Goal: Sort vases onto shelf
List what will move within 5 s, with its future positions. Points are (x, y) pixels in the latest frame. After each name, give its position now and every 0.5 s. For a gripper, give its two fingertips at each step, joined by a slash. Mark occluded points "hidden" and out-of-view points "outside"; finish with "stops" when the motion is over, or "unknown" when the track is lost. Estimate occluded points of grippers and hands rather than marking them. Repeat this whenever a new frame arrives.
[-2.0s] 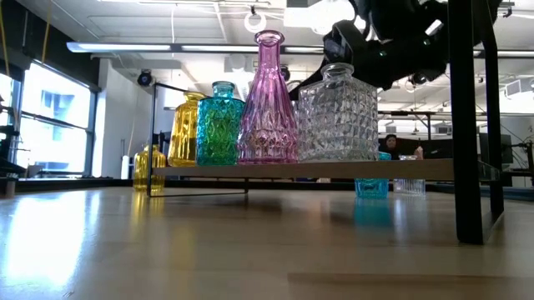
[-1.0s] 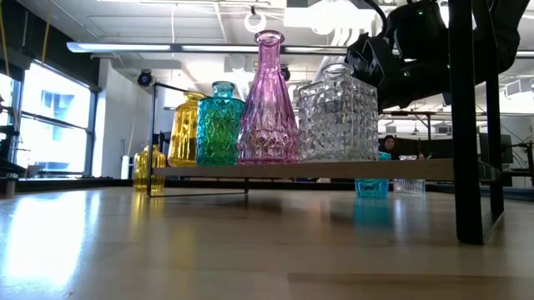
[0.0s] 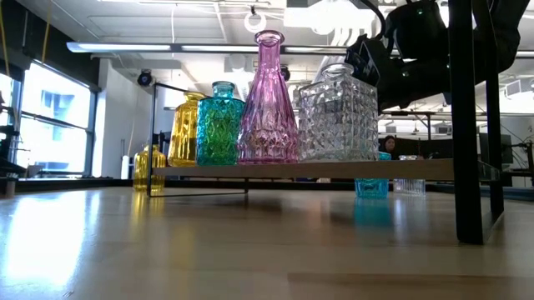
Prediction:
robot's left gripper: outside (261, 3)/(261, 3) (297, 52)/(297, 52) (295, 96)/(295, 96) (283, 63)/(283, 63) outside (225, 6)/(225, 6) (278, 51)/(278, 51) (301, 79)/(301, 79) (320, 87)/(320, 87) (313, 95)/(313, 95)

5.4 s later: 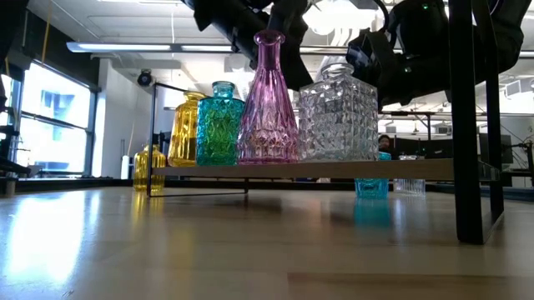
robot's left gripper: (315, 92)/(315, 92) (319, 87)/(319, 87) (315, 91)/(315, 91) (313, 93)/(313, 93) (325, 78)/(325, 78) (325, 79)/(325, 79) (333, 60)/(333, 60) (330, 52)/(330, 52) (328, 54)/(328, 54) (325, 42)/(325, 42) (320, 26)/(320, 26)
robot's right gripper: (305, 102)/(305, 107) (305, 101)/(305, 106) (295, 105)/(296, 110) (292, 108)/(293, 113) (290, 107)/(293, 115) (290, 104)/(292, 113) (291, 104)/(292, 113) (292, 100)/(292, 114) (280, 70)/(280, 90) (278, 74)/(279, 94) (288, 54)/(289, 73)

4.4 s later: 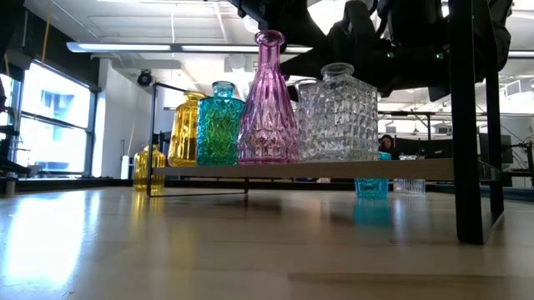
robot's left gripper: (326, 44)/(326, 44) (320, 30)/(320, 30) outside outside outside outside outside outside outside outside outside
robot's right gripper: (277, 70)/(278, 90) (285, 56)/(286, 75) outside/(307, 21) outside (253, 39)/(254, 39) (249, 73)/(249, 73) (261, 74)/(261, 74) (271, 103)/(271, 103) (283, 106)/(283, 106) (273, 121)/(273, 121) (278, 122)/(278, 122)

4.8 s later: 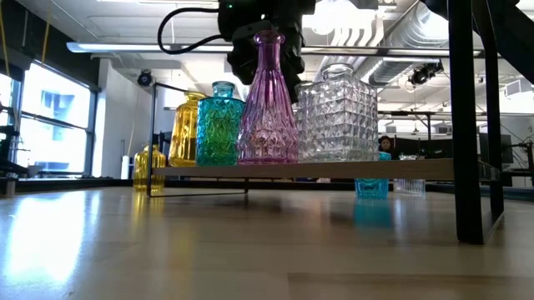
pink ribbed glass vase: (268, 102) (268, 102) (268, 102) (188, 149) (111, 175) (48, 170) (18, 165) (33, 167) (51, 170) (56, 170) (61, 171)
clear square glass vase: (338, 115) (338, 115) (338, 115) (357, 112) (369, 110) stops
clear round glass vase: (312, 122) (314, 122) (315, 122) (334, 120) (345, 118) (345, 118) (345, 118) (350, 117) (355, 116) (358, 115) (362, 115)
robot's right gripper: (275, 122)/(275, 122) (281, 121)/(281, 121) (284, 119)/(284, 119) (291, 142)/(291, 142) (279, 136)/(279, 136) (277, 127)/(277, 127) (307, 133)/(307, 133) (316, 153)/(316, 153) (322, 153)/(322, 153) (329, 151)/(329, 151) (328, 149)/(328, 149)

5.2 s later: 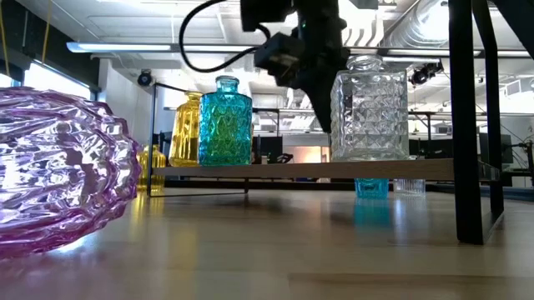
clear round glass vase: (363, 114) (368, 113) (374, 112) (384, 110) (402, 107) (408, 106) stops
robot's right gripper: (329, 133)/(329, 133) (351, 129)/(351, 129) (360, 125)/(360, 125) (369, 122)/(369, 122) (383, 117)/(383, 117) (381, 120)/(381, 120) (323, 92)/(323, 92) (324, 75)/(324, 75) (297, 56)/(297, 56) (284, 104)/(284, 104) (302, 115)/(302, 115)

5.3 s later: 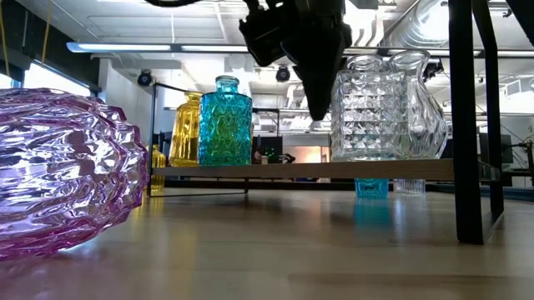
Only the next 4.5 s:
clear square glass vase: (369, 110) (385, 108) (402, 104) (407, 103) stops
robot's right gripper: (316, 117)/(316, 117) (332, 114)/(332, 114) (343, 110)/(343, 110) (339, 114)/(339, 114) (309, 97)/(309, 97) outside outside (382, 46)/(382, 46) (370, 60)/(370, 60) (383, 87)/(383, 87)

